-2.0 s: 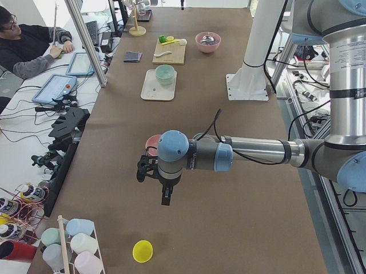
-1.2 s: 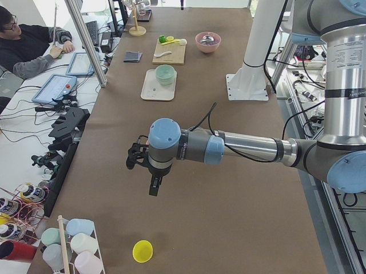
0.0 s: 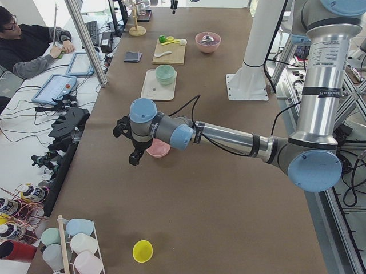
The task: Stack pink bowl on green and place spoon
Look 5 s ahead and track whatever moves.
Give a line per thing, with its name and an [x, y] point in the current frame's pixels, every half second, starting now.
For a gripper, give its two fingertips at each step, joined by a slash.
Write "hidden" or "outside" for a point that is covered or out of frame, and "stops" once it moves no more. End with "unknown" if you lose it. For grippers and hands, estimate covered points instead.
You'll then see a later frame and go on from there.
small pink bowl: [158, 146] [158, 146] [158, 146] [158, 146] [158, 145] [159, 135] [161, 111] [164, 87] [165, 77] [165, 71] [165, 70]
left gripper: [133, 165]/[137, 163] [137, 164]/[141, 162] [142, 163]/[145, 161] [144, 161]/[147, 158] [145, 158]/[149, 156] [149, 146]/[152, 144] [156, 120]/[157, 118] [162, 95]/[163, 92] [165, 83]/[165, 81] [166, 77]/[167, 75] [167, 75]/[168, 73]
right gripper: [173, 14]/[174, 12] [173, 21]/[173, 19] [172, 28]/[172, 26] stops

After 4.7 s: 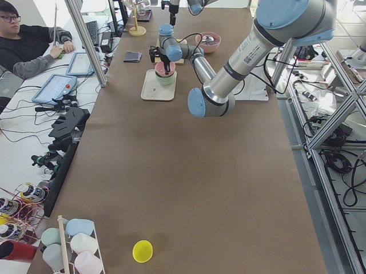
left gripper: [167, 74]/[168, 73] [167, 75]/[168, 74] [167, 77]/[168, 74] [166, 78]/[168, 75] [163, 86]/[165, 83] [159, 100]/[161, 98] [148, 137]/[151, 134] [140, 165]/[145, 162] [140, 168]/[145, 165] stops
right gripper: [172, 30]/[172, 27] [172, 30]/[172, 27] [172, 30]/[172, 28] [172, 30]/[172, 28] [172, 32]/[172, 29] [171, 34]/[172, 32] [172, 43]/[173, 41] [172, 50]/[173, 48] [170, 53]/[171, 50] stops

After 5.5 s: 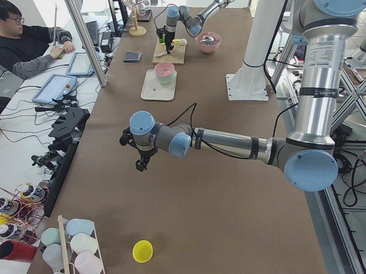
white spoon: [162, 54] [159, 50] [156, 46] [157, 51] [161, 59] [164, 64] [168, 70] stops
left gripper: [140, 171]/[145, 168] [140, 170]/[145, 168] [140, 170]/[145, 167] [140, 171]/[145, 168] [141, 172]/[146, 169] [142, 173]/[146, 170] [142, 173]/[146, 171] [149, 185]/[153, 182] [159, 200]/[162, 196] [164, 207]/[166, 202] [161, 202]/[164, 197]
right gripper: [169, 54]/[169, 52] [166, 50]/[166, 48] [163, 47]/[164, 45] [164, 52]/[164, 50] [166, 60]/[167, 58] [168, 65]/[168, 63] [169, 70]/[170, 68] [164, 60]/[164, 58] [157, 46]/[157, 44] [156, 32]/[156, 30] [167, 16]/[167, 14]

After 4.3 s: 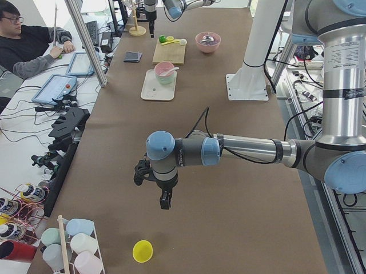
left gripper: [165, 209]/[167, 204] [162, 204]/[165, 199] [160, 199]/[162, 195] stops
right gripper: [152, 38]/[152, 35] [163, 22]/[163, 20] [174, 8]/[174, 6] [179, 8]/[179, 6] [184, 7]/[184, 5] [188, 7]/[188, 5] stops

